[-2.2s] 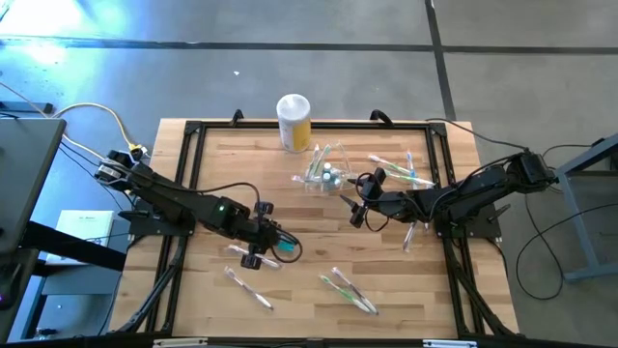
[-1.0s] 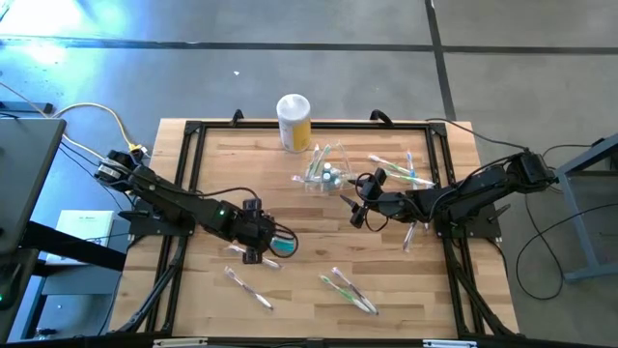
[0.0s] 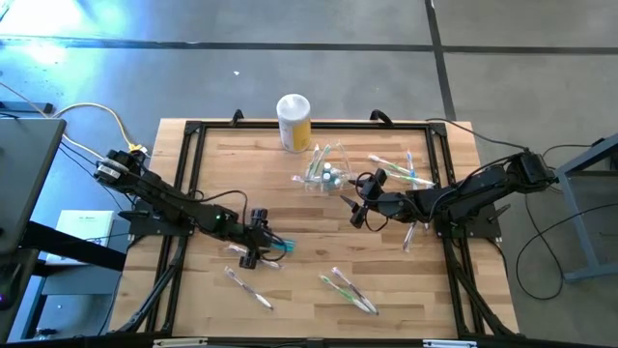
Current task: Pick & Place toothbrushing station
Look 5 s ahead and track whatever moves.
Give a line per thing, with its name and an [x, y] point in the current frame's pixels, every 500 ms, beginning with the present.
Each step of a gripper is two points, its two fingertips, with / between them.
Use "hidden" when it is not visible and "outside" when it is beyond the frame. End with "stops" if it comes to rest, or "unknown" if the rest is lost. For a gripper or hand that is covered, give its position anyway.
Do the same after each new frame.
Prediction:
teal toothpaste tube: [278, 244] [278, 244] [278, 244] [278, 244] [279, 244] [281, 245] [282, 245] [285, 244] [291, 242] [303, 245] [309, 241]
robot's left gripper: [274, 236]/[271, 251] [272, 236]/[269, 251] [274, 233]/[271, 247] [272, 232]/[270, 247] [277, 235]/[275, 250] [276, 239]/[275, 247] [277, 240]/[275, 245] [279, 239]/[278, 244] [288, 235]/[285, 239] [301, 238]/[298, 241] [313, 232]/[310, 234]
robot's right gripper: [341, 195]/[348, 182] [341, 195]/[348, 182] [341, 195]/[348, 182] [341, 195]/[348, 182] [341, 195]/[348, 182] [340, 197]/[347, 183] [339, 199]/[346, 185] [335, 223]/[336, 208] [337, 236]/[335, 222] [330, 236]/[328, 223] [323, 243]/[320, 231]

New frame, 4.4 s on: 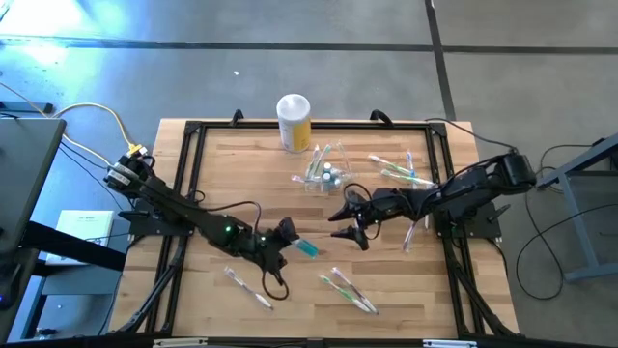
teal toothpaste tube: [302, 246] [308, 242] [313, 237] [317, 234] [320, 230] [323, 226] [327, 222] stops
robot's left gripper: [299, 237]/[295, 240] [310, 235]/[306, 237] [314, 230]/[310, 232] [317, 226]/[314, 228] [317, 221]/[313, 223] [317, 214]/[310, 221] [303, 219]/[299, 234] [311, 208]/[310, 223] [313, 207]/[312, 223] [326, 211]/[325, 226] [329, 214]/[328, 225]
robot's right gripper: [331, 234]/[329, 221] [326, 243]/[322, 231] [320, 242]/[318, 230] [322, 243]/[319, 231] [321, 238]/[320, 234] [321, 237]/[320, 234] [319, 224]/[319, 221] stops

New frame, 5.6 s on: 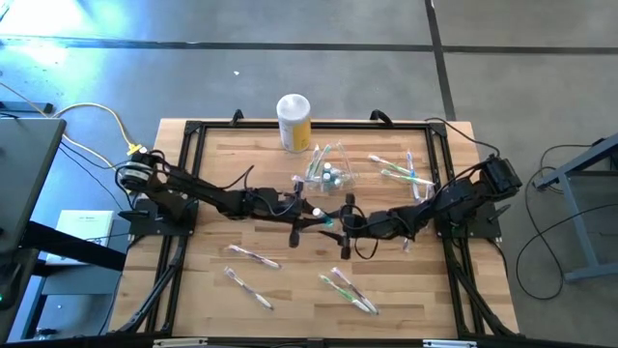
teal toothpaste tube: [323, 217] [302, 221] [313, 224] [318, 222] [320, 221] [322, 220] [323, 220] [323, 220] [326, 218] [338, 204] [337, 189]
robot's left gripper: [325, 219]/[324, 224] [307, 226]/[307, 229] [320, 231]/[319, 234] [324, 227]/[324, 230] [327, 226]/[327, 229] [328, 224]/[328, 227] [328, 224]/[328, 227] [328, 224]/[328, 227] [328, 219]/[328, 230] [303, 209]/[303, 222] [296, 206]/[297, 220]
robot's right gripper: [319, 229]/[321, 217] [325, 226]/[328, 211] [323, 231]/[324, 218] [323, 233]/[323, 220] [323, 232]/[323, 220] [322, 232]/[321, 219] [322, 231]/[321, 221] [322, 228]/[322, 222] [323, 227]/[322, 221] [327, 201]/[329, 195] [330, 178]/[333, 173]

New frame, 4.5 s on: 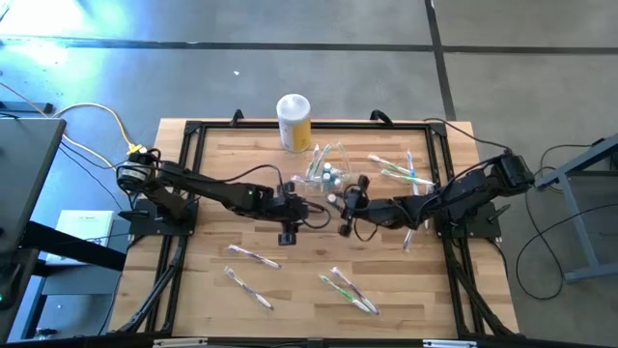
teal toothpaste tube: [338, 204] [337, 189] [336, 174] [335, 169] [334, 173] [333, 179] stops
robot's left gripper: [303, 209]/[303, 222] [296, 206]/[297, 220] [295, 208]/[296, 221] [295, 208]/[296, 221] [292, 209]/[293, 223] [290, 223]/[291, 237] [287, 233]/[287, 247] [287, 234]/[287, 248] [286, 235]/[285, 249] stops
robot's right gripper: [327, 201]/[329, 195] [330, 178]/[333, 173] [331, 172]/[334, 168] [329, 176]/[334, 169] [331, 192]/[337, 180] [362, 225]/[366, 216] [365, 268]/[365, 259] [397, 253]/[404, 249] [415, 240]/[422, 238] [413, 224]/[420, 223] [414, 219]/[420, 218]

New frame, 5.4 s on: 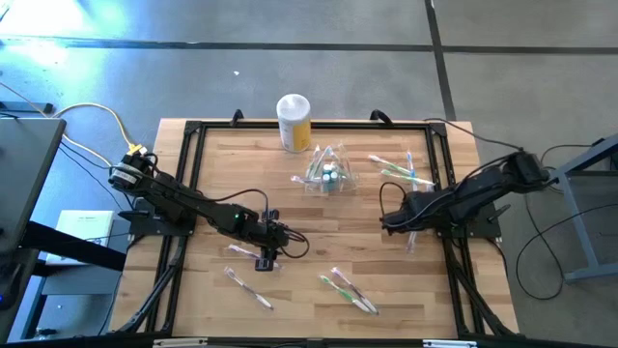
wrapped purple toothbrush: [414, 228] [415, 226] hidden hidden hidden hidden [347, 162] [342, 167] [338, 168] stops
robot's left gripper: [284, 239]/[282, 253] [284, 240]/[282, 253] [284, 240]/[282, 253] [284, 240]/[283, 253] [285, 240]/[283, 253] [283, 239]/[281, 253] [285, 240]/[284, 253] [286, 240]/[284, 254] [286, 240]/[284, 253] [286, 241]/[284, 254] [269, 235]/[269, 248]
robot's right gripper: [416, 221]/[423, 221] [414, 221]/[419, 218] [414, 216]/[415, 216] [381, 204]/[382, 204] [362, 176]/[363, 175] [341, 164]/[342, 163] [348, 159]/[349, 158] [342, 166]/[342, 166] [339, 171]/[343, 166] [346, 169]/[360, 158] [348, 188]/[360, 173]

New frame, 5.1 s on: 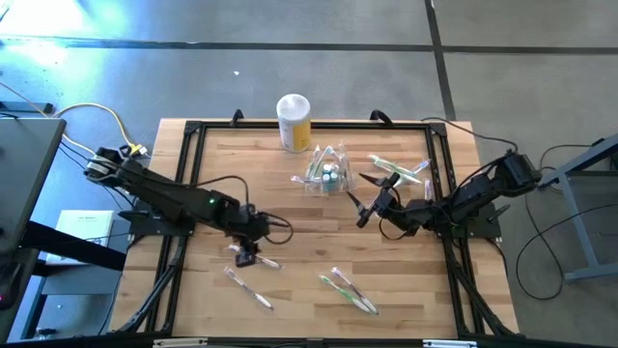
wrapped gray and white toothbrush: [255, 256] [255, 256] [255, 256] [265, 254] [275, 251] [300, 262] [315, 251] [324, 244] [326, 240] [327, 235] [326, 228]
robot's left gripper: [261, 238]/[261, 252] [239, 245]/[238, 259] [239, 242]/[237, 256] [239, 243]/[237, 252] [248, 244]/[248, 245] [284, 243]/[284, 243] [312, 231]/[312, 231] [317, 228]/[317, 228] [316, 227]/[316, 227] [315, 229]/[314, 229] [305, 221]/[303, 224]
robot's right gripper: [346, 191]/[358, 175] [344, 194]/[355, 178] [342, 196]/[352, 179] [342, 198]/[350, 180] [344, 245]/[339, 224] [338, 219]/[335, 206] [333, 234]/[330, 219] [323, 244]/[320, 227] [319, 241]/[317, 230] [318, 235]/[318, 233] [318, 228]/[318, 228]

